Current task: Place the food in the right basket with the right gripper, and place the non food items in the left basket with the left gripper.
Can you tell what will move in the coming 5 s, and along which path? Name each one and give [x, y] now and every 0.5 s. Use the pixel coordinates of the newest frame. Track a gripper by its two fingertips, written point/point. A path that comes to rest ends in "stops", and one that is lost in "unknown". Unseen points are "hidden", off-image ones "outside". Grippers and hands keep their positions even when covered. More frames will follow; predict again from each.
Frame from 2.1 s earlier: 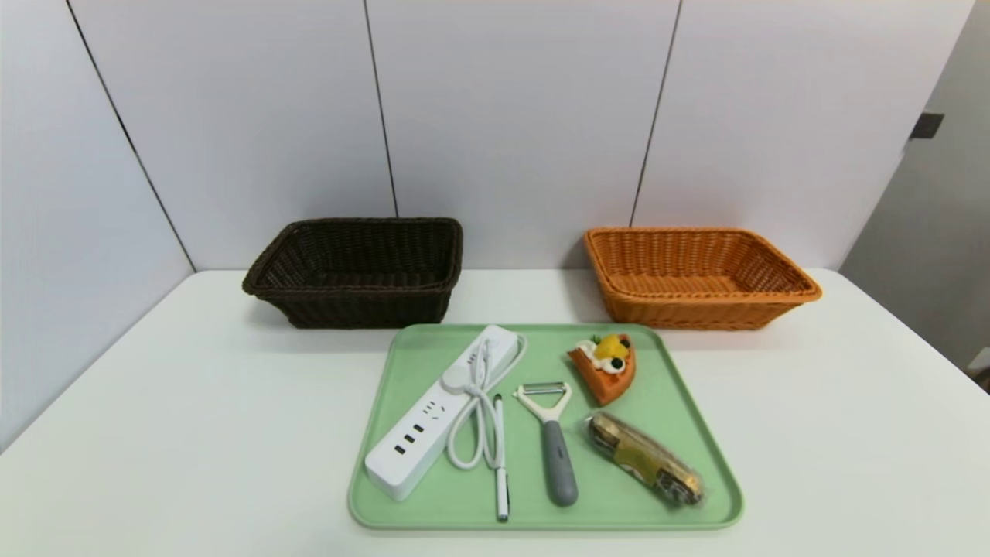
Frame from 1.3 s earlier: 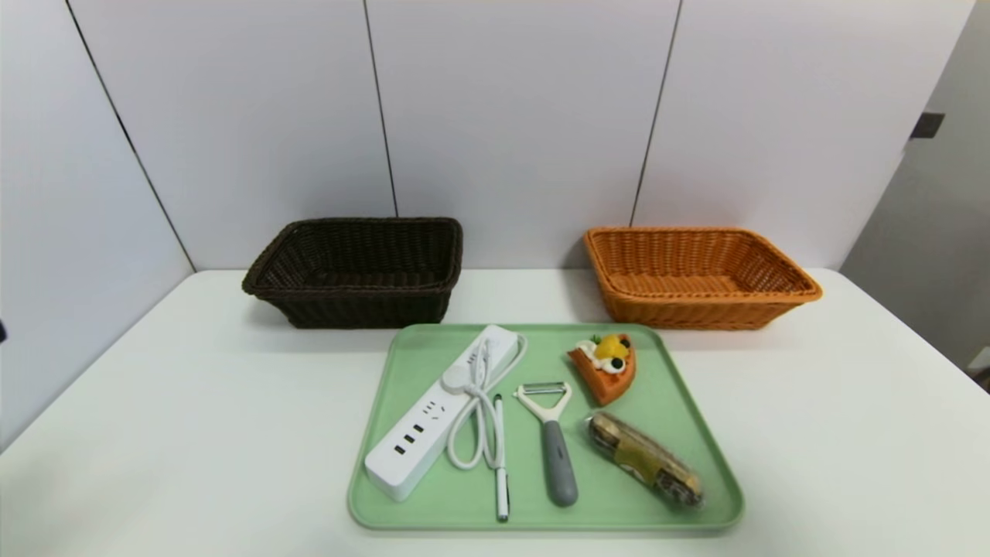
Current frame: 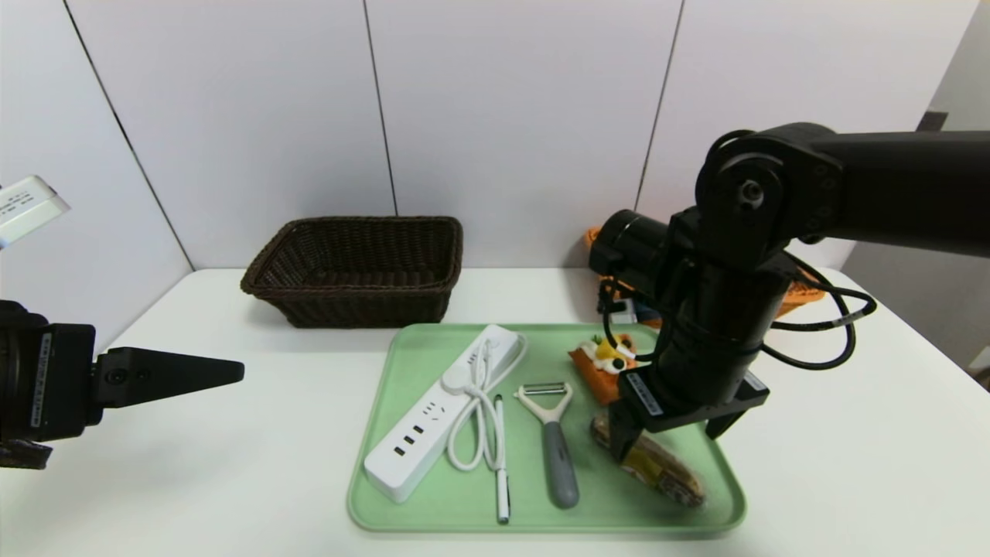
wrapped pastry roll: [645, 460] [645, 460] [645, 460] [644, 453] [631, 410] [624, 322] [633, 200] [643, 234] [641, 262] hidden hidden
robot's left gripper: [146, 377]/[229, 369] [159, 376]/[241, 367] [160, 375]/[242, 366] [160, 375]/[242, 366] [158, 375]/[240, 365] [156, 374]/[238, 365] [163, 374]/[243, 368] [159, 374]/[239, 368] [169, 351]/[247, 330] [162, 337]/[239, 319] [157, 340]/[234, 322]
robot's right gripper: [630, 462]/[717, 435] [611, 470]/[692, 444] [613, 479]/[694, 450] [640, 480]/[677, 466] [651, 468]/[658, 466] [599, 329]/[607, 328] [629, 198]/[634, 203] [653, 226]/[656, 231] [648, 230]/[668, 261] [638, 192]/[672, 243] [619, 281]/[695, 335]

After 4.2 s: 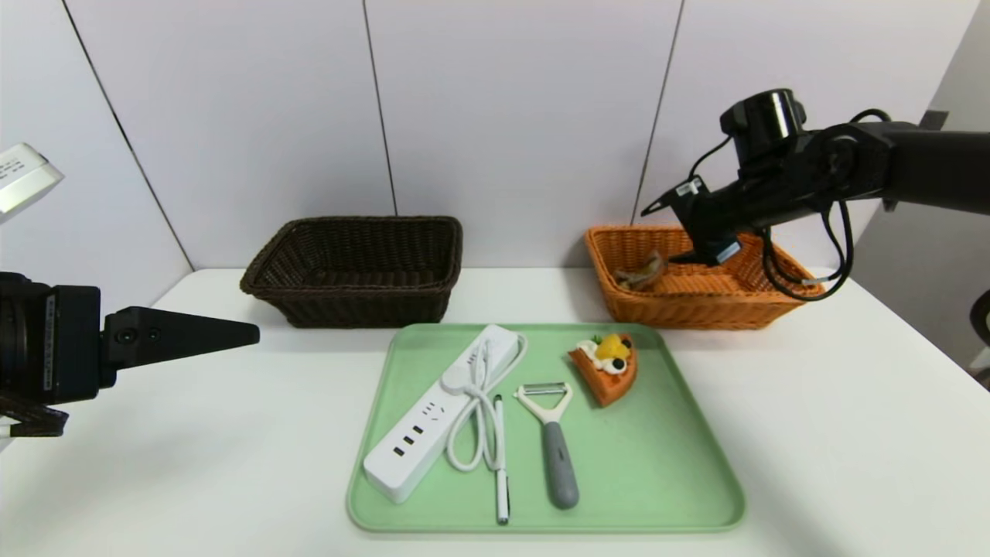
fruit-topped waffle slice: [603, 367] [603, 367] [603, 367] [603, 367] [603, 367] [604, 368] [606, 371] [608, 373] [614, 343] [623, 285] [684, 227]
robot's left gripper: [168, 351]/[246, 330] [159, 335]/[235, 317] [156, 345]/[232, 328] [158, 361]/[233, 348] [159, 365]/[233, 355] [156, 364]/[230, 355] [155, 365]/[228, 356] stops
robot's right gripper: [649, 218]/[674, 257] [621, 206]/[669, 264] [617, 309]/[698, 361] [598, 327]/[672, 375] [586, 329]/[655, 377] [584, 337]/[651, 383] [582, 344]/[649, 389] [594, 357]/[634, 383] [597, 352]/[632, 374] [584, 296]/[621, 326] [670, 192]/[696, 225]

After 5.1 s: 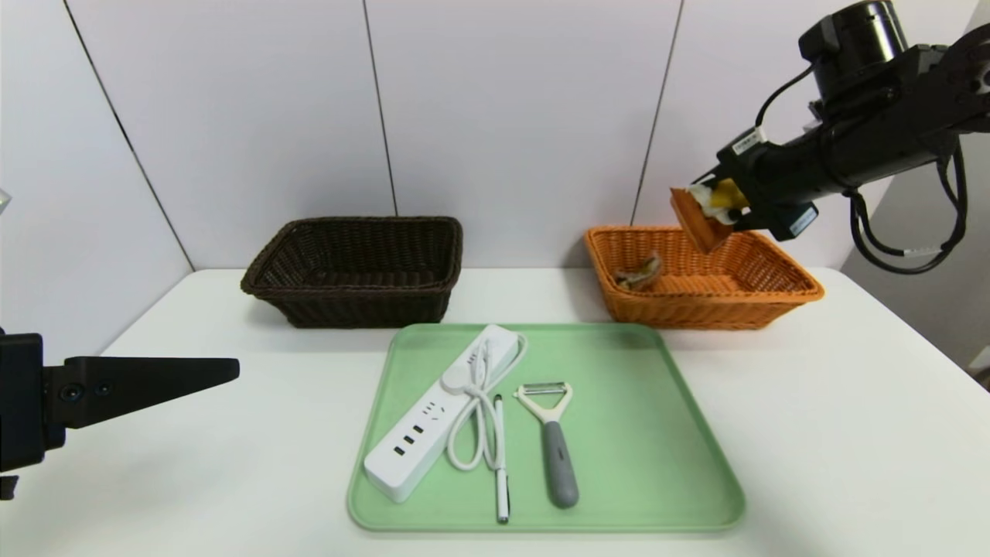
fruit-topped waffle slice: [707, 212] [705, 254] [701, 263] [687, 270] [688, 272] [688, 272] [688, 272] hidden hidden hidden hidden
robot's left gripper: [152, 372]/[224, 363] [153, 378]/[226, 370] [148, 385]/[221, 378] [147, 388]/[219, 374] [139, 378]/[210, 361] [140, 355]/[209, 338] [136, 387]/[210, 377] [127, 396]/[202, 388] [121, 401]/[196, 394] stops
robot's right gripper: [693, 191]/[717, 222] [702, 237]/[723, 264] [697, 249]/[715, 275] [693, 244]/[721, 283] [699, 229]/[734, 277] [648, 167]/[694, 230] [616, 309]/[719, 357] [585, 432]/[702, 443] [566, 463]/[664, 444] [547, 471]/[639, 452] [540, 476]/[629, 457]

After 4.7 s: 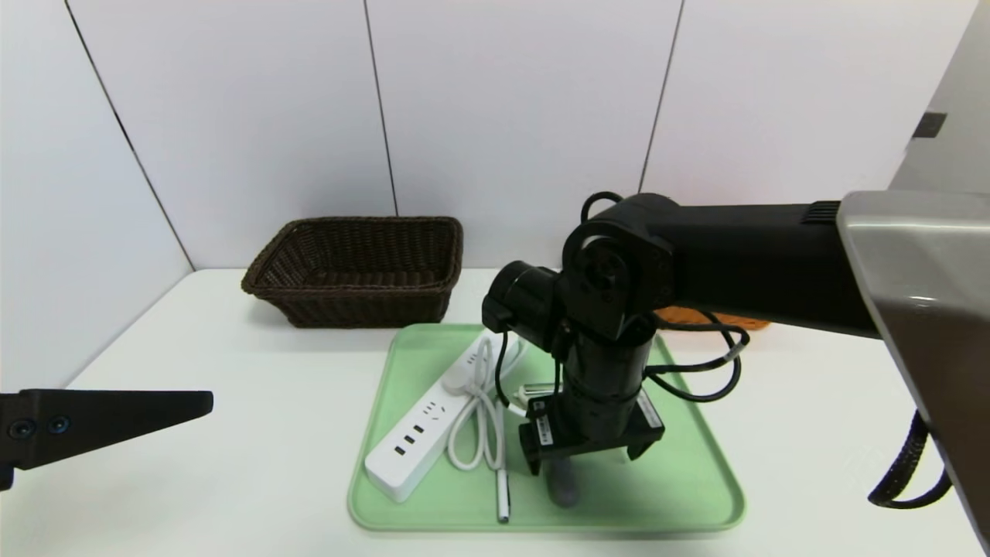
gray-handled peeler: [552, 441] [552, 441] [564, 435] [572, 419] [517, 274] [485, 253] [453, 232] [426, 233] [414, 265] stops
robot's left gripper: [123, 403]/[197, 397] [122, 402]/[196, 397] [120, 402]/[192, 397] [117, 406]/[189, 402] [120, 399]/[193, 393] [132, 371]/[204, 359] [121, 402]/[197, 395] [103, 416]/[182, 410] [100, 407]/[178, 401] [121, 360]/[196, 363] [267, 374]/[353, 352]
robot's right gripper: [543, 475]/[633, 455] [546, 475]/[621, 459] [577, 470]/[591, 467] [577, 456]/[591, 454] [508, 295]/[522, 296] [440, 165]/[452, 166] [422, 205]/[432, 205] [423, 245]/[432, 244] [409, 242]/[447, 240] [419, 149]/[482, 157] [567, 156]/[651, 188]

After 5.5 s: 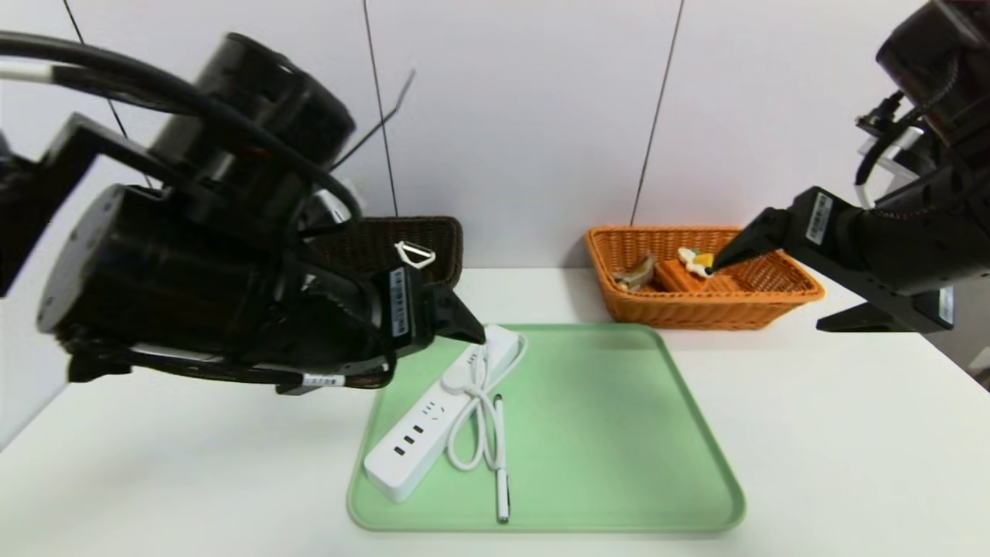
white power strip: [445, 410] [445, 410] [445, 410] [445, 410] [445, 410] [445, 410] [445, 410] [449, 411] [461, 407] [469, 401] [472, 395]
white pen: [501, 456] [501, 456] [501, 456] [501, 456] [501, 456] [501, 456] [501, 456] [505, 456] [529, 451] [544, 447] [544, 447]
robot's left gripper: [384, 370]/[480, 334] [450, 398]/[549, 374] [465, 410]/[563, 393] [480, 424]/[574, 406] [473, 437]/[565, 423] [471, 442]/[561, 430] [467, 439]/[554, 428] [470, 434]/[554, 421] [500, 426]/[526, 422] [509, 422]/[513, 421] [510, 410]/[514, 409]
robot's right gripper: [731, 267]/[833, 323] [771, 295]/[868, 359] [776, 305]/[870, 366] [789, 300]/[883, 361] [786, 300]/[880, 361] [785, 300]/[878, 360] [784, 301]/[877, 360] [776, 304]/[868, 361] [768, 308]/[859, 363] [761, 313]/[852, 368] [762, 313]/[852, 368]

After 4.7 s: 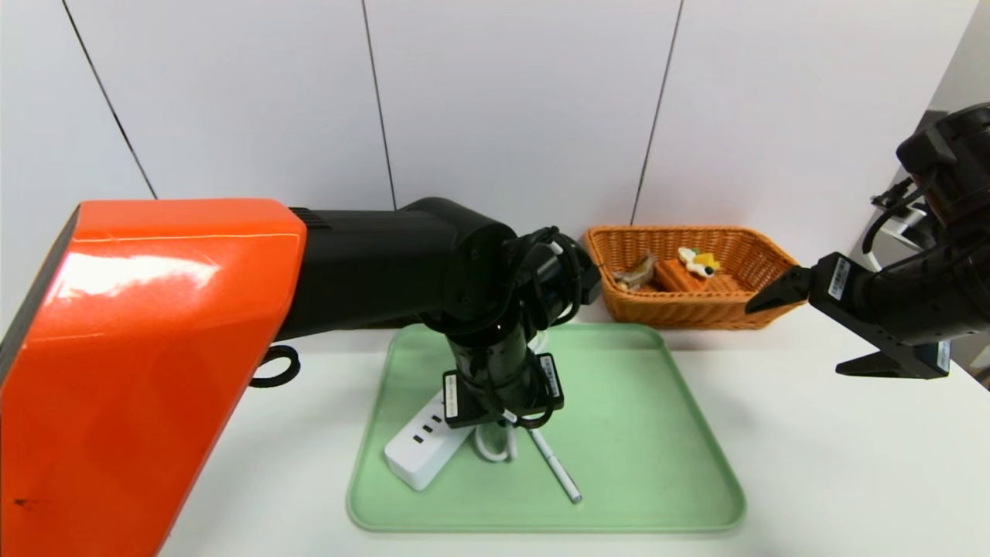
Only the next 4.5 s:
white power strip: [469, 399] [475, 391] [476, 374] [487, 326] [459, 209] [395, 115] [354, 153] [350, 185] [354, 202] [360, 210]
robot's left gripper: [510, 419]/[513, 418] [510, 403]/[513, 402] [509, 382]/[513, 382] [519, 344]/[524, 343] [451, 240]/[456, 241] [385, 148]/[389, 149] [343, 177]/[346, 178] [335, 209]/[337, 210] [343, 222]/[345, 223] [349, 230]/[352, 230]
robot's right gripper: [760, 314]/[850, 369] [763, 313]/[854, 367] [765, 312]/[856, 366] [766, 310]/[857, 364] [768, 296]/[858, 351] [778, 290]/[869, 346] [788, 289]/[881, 346] [798, 286]/[894, 344] [809, 285]/[907, 343] [806, 287]/[905, 344]

